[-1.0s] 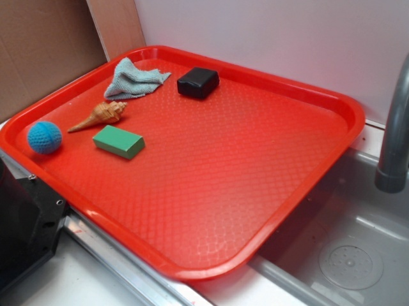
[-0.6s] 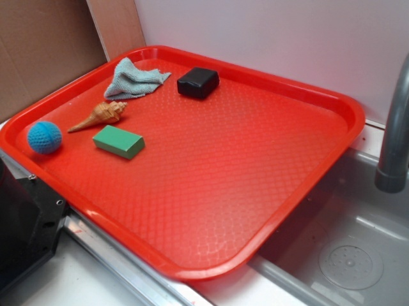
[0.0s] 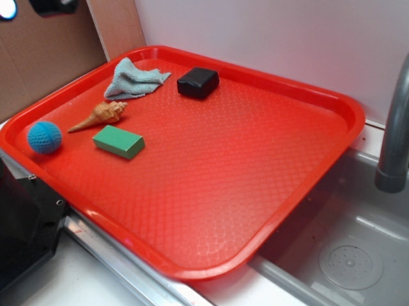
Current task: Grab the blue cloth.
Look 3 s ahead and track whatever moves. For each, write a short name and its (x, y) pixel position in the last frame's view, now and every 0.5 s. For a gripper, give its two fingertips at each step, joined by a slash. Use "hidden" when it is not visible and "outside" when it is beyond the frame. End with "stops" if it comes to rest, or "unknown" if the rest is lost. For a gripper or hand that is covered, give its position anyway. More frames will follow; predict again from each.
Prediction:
light blue cloth: (134, 81) (134, 81) (134, 81) (134, 81) (132, 84) (124, 77) (115, 59)
robot's right gripper: (16, 20)/(65, 15) (45, 48)/(96, 33) (80, 67)/(124, 53) (106, 79)/(144, 69) (123, 88)/(141, 84) (126, 87)/(137, 84) (116, 47)/(128, 46)

